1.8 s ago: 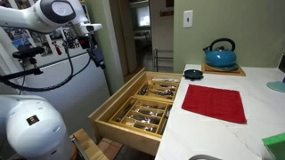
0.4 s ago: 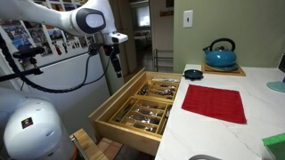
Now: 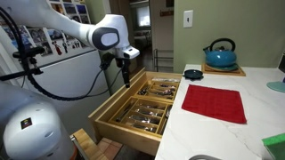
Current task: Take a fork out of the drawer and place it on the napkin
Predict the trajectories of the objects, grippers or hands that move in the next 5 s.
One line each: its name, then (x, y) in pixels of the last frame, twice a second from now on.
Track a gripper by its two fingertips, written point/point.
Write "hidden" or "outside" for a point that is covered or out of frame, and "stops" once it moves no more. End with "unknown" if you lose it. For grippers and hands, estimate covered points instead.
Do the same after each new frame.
gripper: (129, 88)/(127, 80) (132, 102)/(135, 92) (133, 103)/(135, 93) (136, 109)/(139, 99) (141, 114)/(144, 105) (142, 115)/(143, 110) (143, 117)/(144, 113) (145, 118)/(146, 114) (145, 119)/(146, 116) stops

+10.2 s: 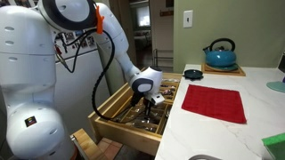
silver fork: (145, 119) (144, 114) (148, 101) (160, 81) (170, 74) (178, 75) (191, 79) (201, 84) (205, 87) (207, 89) (208, 90)
gripper: (146, 119)/(146, 118) (145, 114)/(145, 114) (148, 102)/(148, 102) (161, 81)/(161, 80) (169, 74)/(169, 73) (176, 76)/(176, 75) (196, 81)/(196, 80) (204, 85)/(204, 84) (209, 90)/(209, 90) (211, 91)/(211, 90) (210, 91)/(211, 86)

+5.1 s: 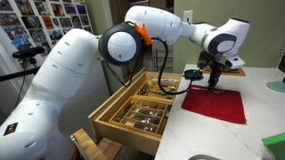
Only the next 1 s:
gripper: (210, 90)/(210, 84) (200, 78)/(198, 70) (188, 72)/(180, 66)

